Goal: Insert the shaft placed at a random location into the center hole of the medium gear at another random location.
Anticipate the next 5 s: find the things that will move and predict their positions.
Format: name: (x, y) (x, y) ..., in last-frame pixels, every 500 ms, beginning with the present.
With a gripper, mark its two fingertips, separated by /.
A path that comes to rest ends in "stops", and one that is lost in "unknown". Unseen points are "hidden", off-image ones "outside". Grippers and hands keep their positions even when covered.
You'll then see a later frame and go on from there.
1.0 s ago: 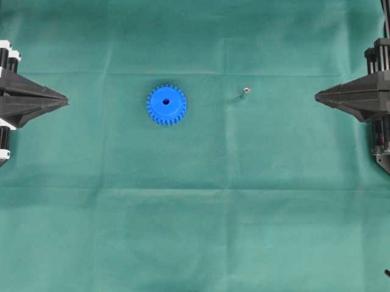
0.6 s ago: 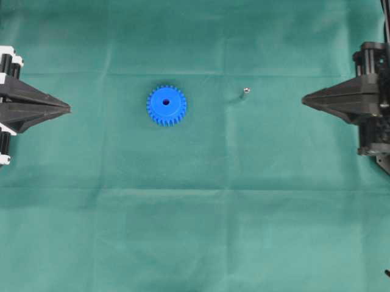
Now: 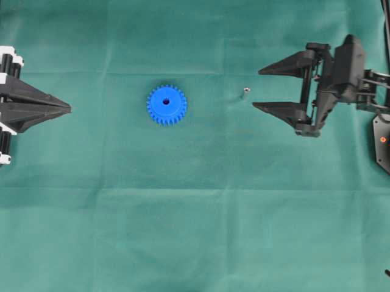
small metal shaft: (246, 93) (246, 93) (245, 93) (245, 91) (246, 83) (247, 80) (224, 84) (190, 89) (168, 92) (166, 95) (165, 98)
right gripper: (258, 72)/(252, 104) (250, 77)/(242, 106) (247, 79)/(240, 102) (245, 84)/(242, 93) (246, 76)/(243, 84) (247, 71)/(245, 79) (223, 75)/(221, 83) (188, 80)/(186, 88) (165, 83)/(163, 91) (163, 86)/(162, 94) (163, 90)/(161, 98)

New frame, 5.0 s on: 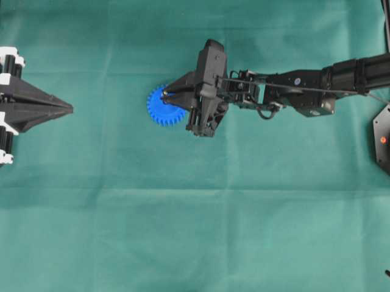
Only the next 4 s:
right gripper: (163, 90)/(161, 99) (163, 93)/(161, 101) (164, 94)/(162, 102) (164, 93)/(162, 104) (165, 84)/(160, 111) (164, 80)/(157, 109) (165, 74)/(158, 104) (182, 75)/(175, 106) (212, 76)/(207, 108)

